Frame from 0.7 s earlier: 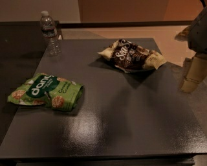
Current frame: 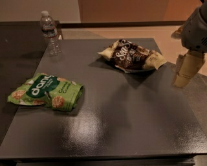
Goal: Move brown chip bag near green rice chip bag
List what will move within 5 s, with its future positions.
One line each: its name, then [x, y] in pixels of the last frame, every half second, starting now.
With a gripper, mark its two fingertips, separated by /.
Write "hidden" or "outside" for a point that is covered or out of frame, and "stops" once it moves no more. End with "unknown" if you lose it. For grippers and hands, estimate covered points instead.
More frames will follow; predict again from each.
brown chip bag: [132, 56] [132, 56] [132, 56] [132, 56] [132, 57] [131, 57] [130, 59] [123, 58] [112, 60] [102, 64] [97, 69]
robot gripper: [176, 86]/[172, 36] [162, 83]/[164, 37] [151, 84]/[158, 39] [147, 84]/[155, 42] [146, 79]/[153, 47] [146, 69]/[150, 53] [146, 63]/[148, 55] [139, 58]/[140, 51] [127, 59]/[129, 52] [117, 62]/[119, 54] [113, 66]/[115, 57]

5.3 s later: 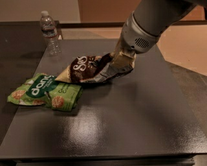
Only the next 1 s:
brown chip bag: [96, 69] [96, 71] [97, 77]
robot gripper: [112, 65]/[114, 57] [112, 70]/[115, 53] [113, 83]/[115, 43]

